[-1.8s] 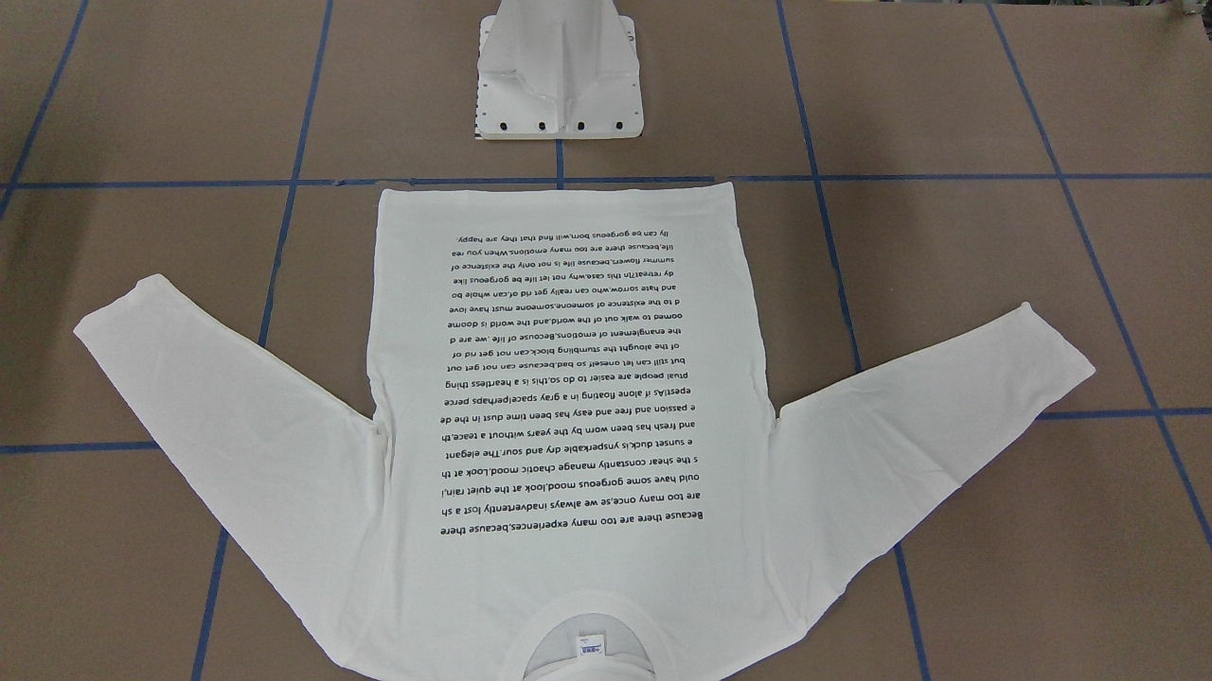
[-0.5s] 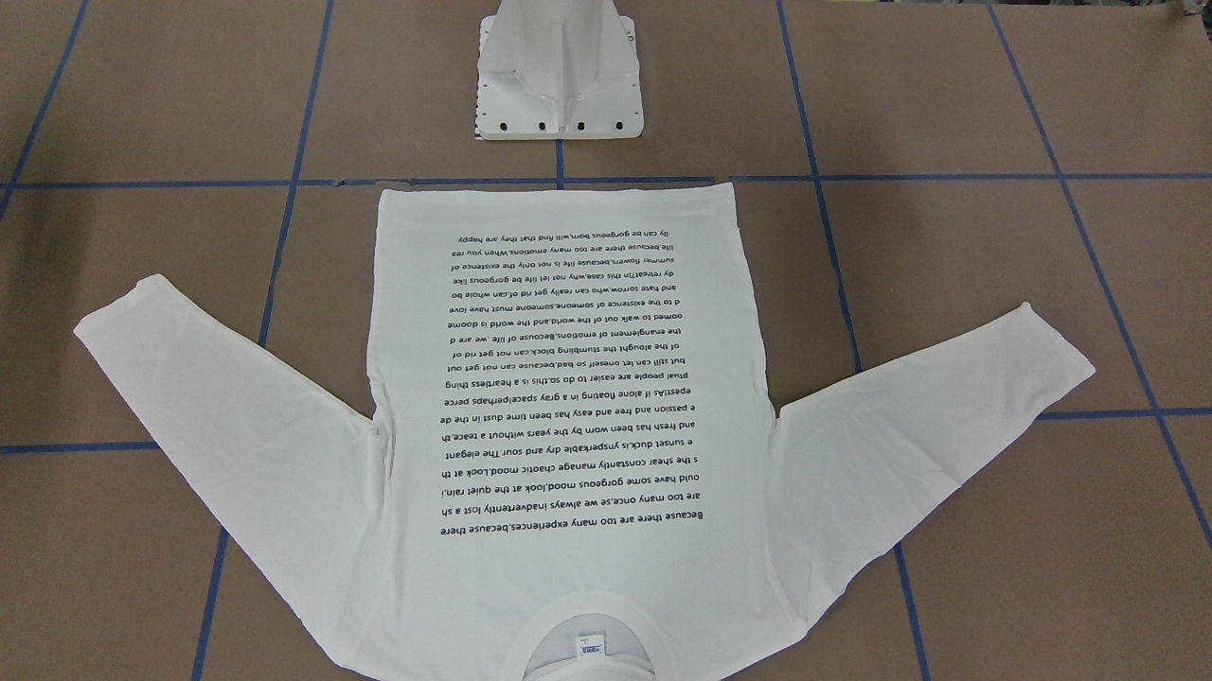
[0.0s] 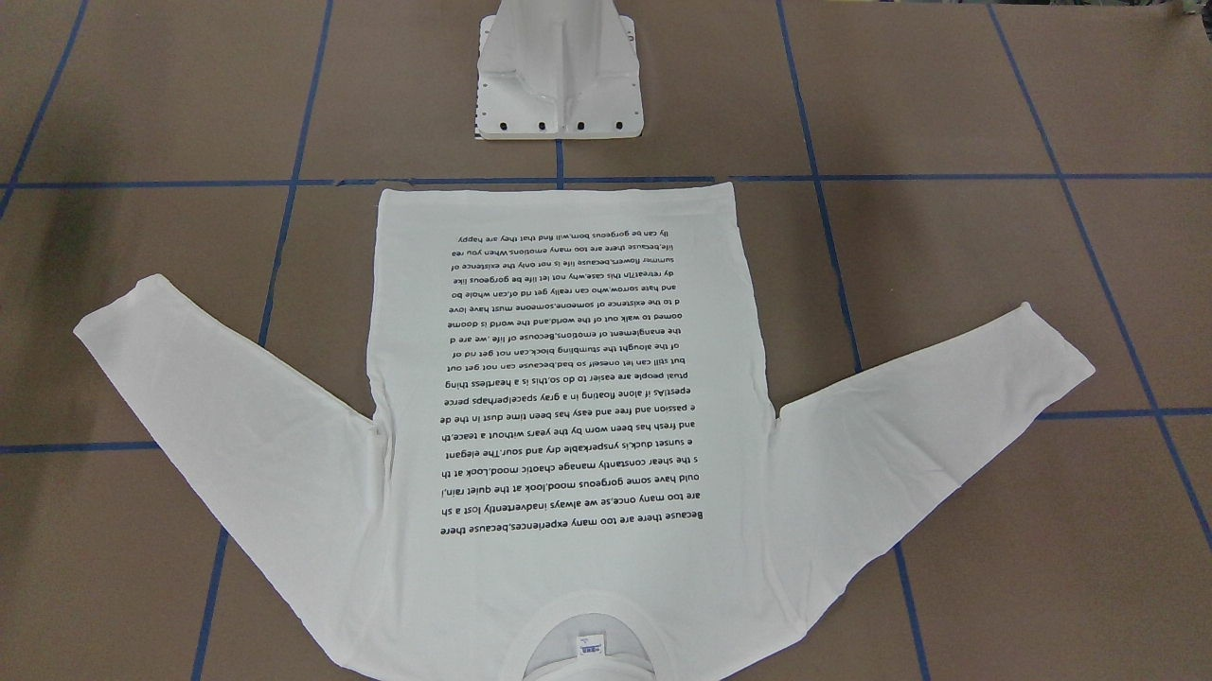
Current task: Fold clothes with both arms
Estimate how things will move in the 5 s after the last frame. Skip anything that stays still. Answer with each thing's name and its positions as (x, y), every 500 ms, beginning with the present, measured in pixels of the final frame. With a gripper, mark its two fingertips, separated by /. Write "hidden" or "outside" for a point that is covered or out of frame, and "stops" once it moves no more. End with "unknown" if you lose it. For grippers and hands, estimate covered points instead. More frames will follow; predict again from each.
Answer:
white long-sleeved shirt: (572, 446) (572, 446) (572, 446) (572, 446) (572, 446) (572, 446) (581, 448) (592, 450) (603, 449) (614, 447) (623, 445)
robot's right gripper: outside (89, 308)/(19, 318) (117, 317)/(48, 327) (125, 315)/(60, 325) (125, 316)/(82, 323) (108, 323)/(106, 324) (116, 329)/(114, 329) (258, 391)/(256, 391) (504, 359)/(501, 360) (687, 334)/(684, 335) (693, 397)/(691, 398)

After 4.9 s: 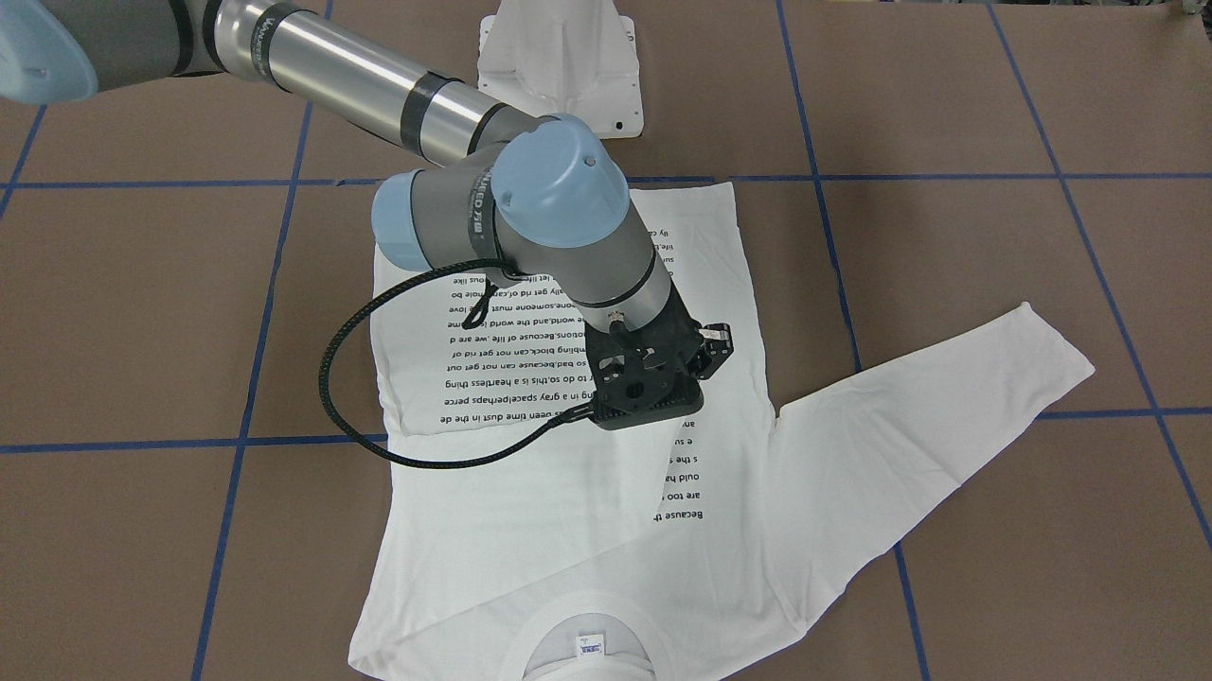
robot's left gripper: outside outside outside outside outside (1158, 283)/(1099, 291) (1119, 338)/(1062, 343) (1095, 344)/(1038, 348) (1095, 343)/(1038, 347) (1095, 342)/(1039, 346) (1084, 344)/(1040, 348)
robot's right gripper: (691, 392)/(689, 393) (725, 396)/(723, 397) (795, 390)/(753, 402) (812, 385)/(732, 404) (618, 379)/(533, 385) (372, 333)/(277, 348) (291, 320)/(195, 338) (291, 318)/(197, 336) (304, 312)/(212, 330) stops

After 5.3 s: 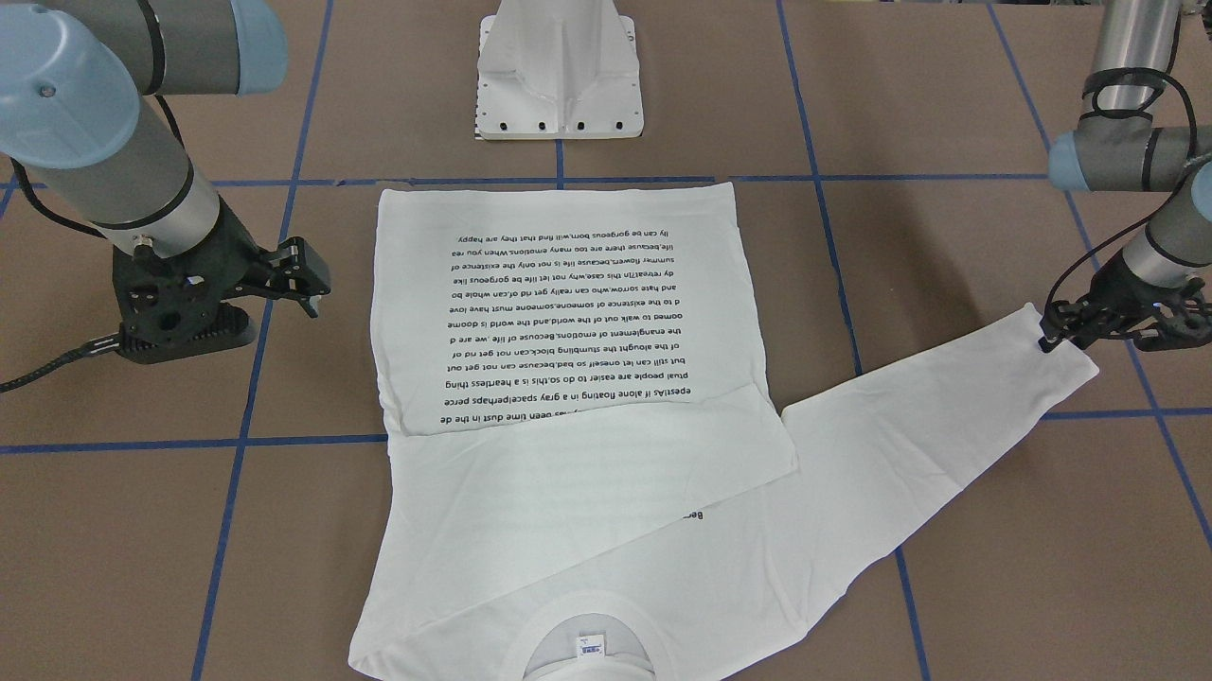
white long-sleeved shirt: (623, 445) (622, 445) (620, 445) (603, 447) (586, 447) (572, 443) stops
robot's left gripper: (1076, 346)/(1042, 349) (1048, 350)/(1047, 350) (1003, 347)/(1001, 347) (893, 375)/(892, 375) (721, 379)/(719, 379) (500, 360)/(497, 360) (476, 400)/(474, 400) (436, 379)/(434, 379) (435, 371)/(409, 370) (486, 373)/(412, 367) (611, 335)/(544, 327)
robot's right gripper: (312, 311)/(220, 328) (310, 312)/(218, 329) (298, 310)/(206, 326) (253, 290)/(163, 302) (225, 285)/(141, 298) (221, 290)/(138, 302) (231, 295)/(149, 305) (233, 297)/(151, 306) (234, 297)/(152, 305) (246, 294)/(164, 302) (366, 277)/(296, 280)

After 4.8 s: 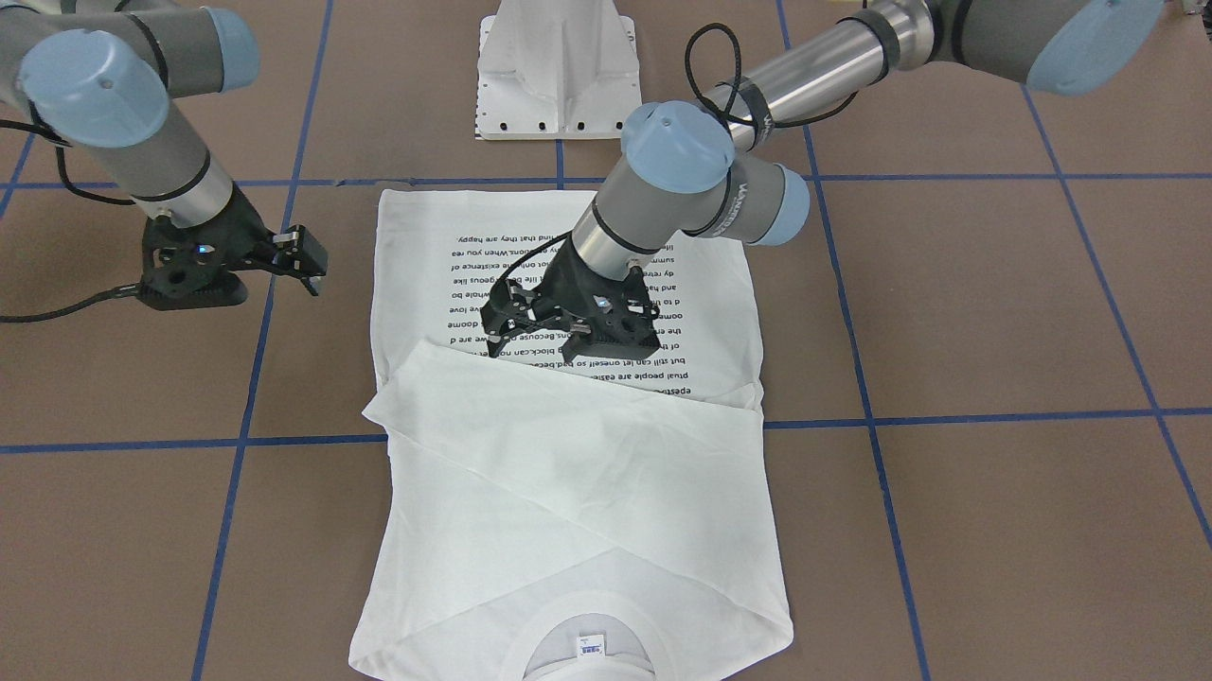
robot's left gripper: (557, 359)/(488, 353) (699, 280)/(633, 268) (783, 223)/(719, 210) (785, 218)/(722, 206) (785, 220)/(722, 208) (784, 221)/(721, 210) (785, 222)/(722, 211) (785, 223)/(722, 212) (782, 226)/(719, 216) (734, 201)/(677, 198) (723, 182)/(669, 188)
robot's right gripper: (311, 290)/(235, 296) (423, 237)/(358, 238) (431, 196)/(372, 196) (416, 196)/(358, 195) (416, 197)/(366, 196) (411, 201)/(368, 200) (408, 204)/(367, 203) (402, 206)/(377, 205) (395, 202)/(393, 202) (407, 187)/(405, 187) (411, 179)/(409, 179)

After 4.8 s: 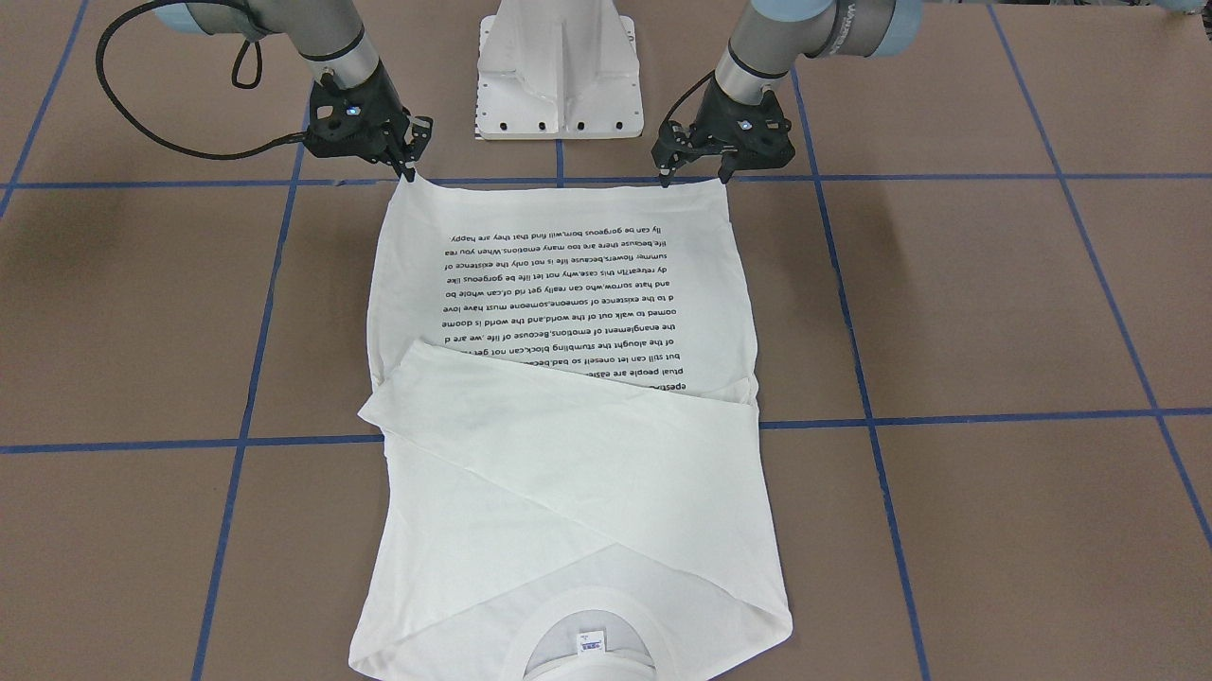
white long-sleeved shirt: (570, 441) (570, 441) (570, 441) (570, 441) (570, 441) (570, 437) (570, 385) (570, 332) (571, 303) (573, 321) (581, 363)
robot's left gripper: (718, 182)/(664, 185) (731, 191)/(679, 200) (740, 195)/(688, 205) (736, 192)/(689, 200) (725, 193)/(693, 199) (707, 193)/(699, 194) (703, 164)/(701, 164) (704, 89)/(701, 89) (702, 30)/(700, 30) (733, 97)/(731, 97) (784, 205)/(782, 205)
robot's right gripper: (410, 180)/(408, 180) (412, 181)/(410, 181) (418, 182)/(416, 182) (416, 185)/(414, 186) (413, 188)/(411, 188) (411, 190)/(409, 190) (402, 181)/(400, 181) (381, 110)/(378, 110) (379, 52)/(377, 53) (386, 134)/(384, 135) (366, 231)/(364, 231)

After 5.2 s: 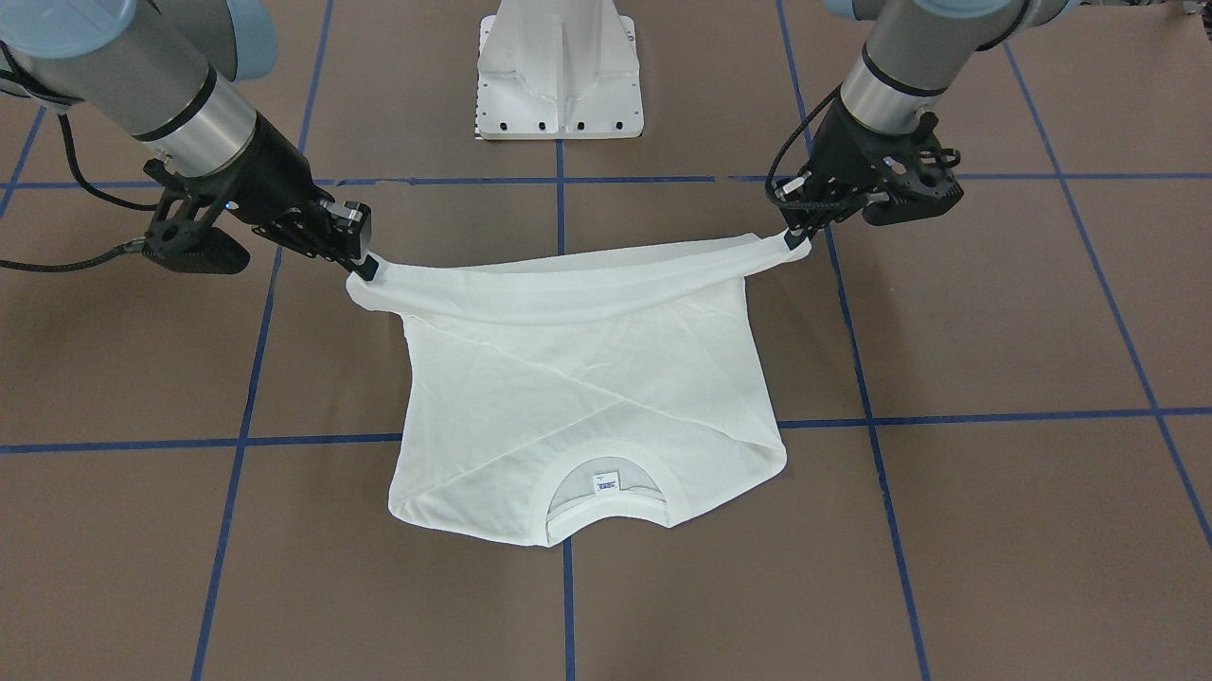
robot's left gripper: (794, 246)/(791, 246) (800, 335)/(798, 336) (796, 408)/(794, 409) (791, 442)/(789, 443) (785, 443)/(777, 446) (821, 445)/(779, 458) (835, 415)/(780, 431) (835, 395)/(779, 412) stops
robot's right gripper: (372, 273)/(370, 273) (375, 360)/(373, 360) (379, 452)/(377, 452) (383, 476)/(381, 476) (412, 464)/(408, 464) (435, 448)/(376, 439) (416, 334)/(354, 332) (403, 274)/(344, 274) (445, 310)/(386, 310) (435, 323)/(384, 322) (411, 311)/(398, 310)

